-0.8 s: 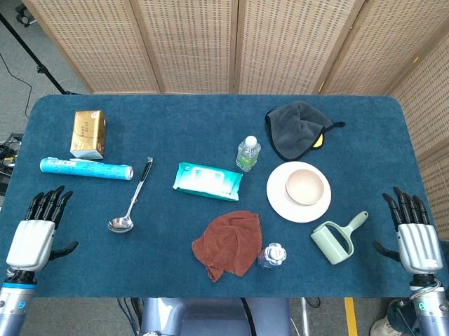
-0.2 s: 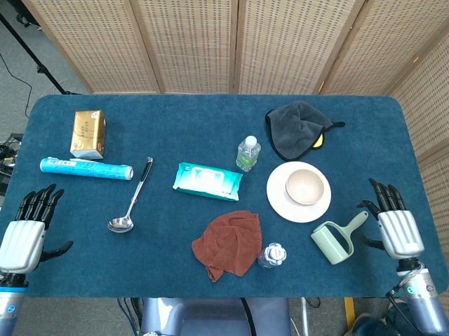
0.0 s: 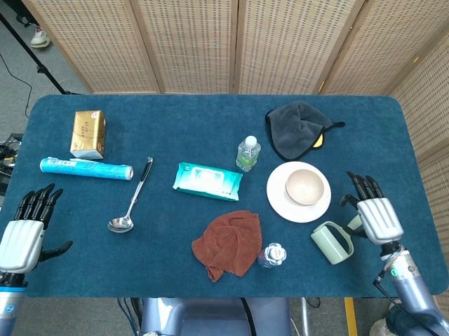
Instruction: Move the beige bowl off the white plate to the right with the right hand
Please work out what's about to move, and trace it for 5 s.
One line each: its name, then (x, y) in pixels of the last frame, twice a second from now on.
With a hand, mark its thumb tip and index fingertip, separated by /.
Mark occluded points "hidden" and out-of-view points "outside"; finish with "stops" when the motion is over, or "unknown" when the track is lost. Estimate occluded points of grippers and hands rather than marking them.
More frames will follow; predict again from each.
beige bowl: (305, 187) (305, 187) (305, 187) (305, 187) (302, 187) (303, 176) (318, 163) (347, 159) (352, 169) stops
right robot hand: (344, 228)/(342, 205) (321, 213)/(319, 198) (309, 211)/(305, 200) (308, 209)/(304, 198) (306, 206)/(307, 203) (307, 197)/(308, 193) (323, 185)/(323, 181) (350, 180)/(350, 176) (354, 188)/(354, 184) (355, 202)/(351, 170) (355, 216)/(357, 169)

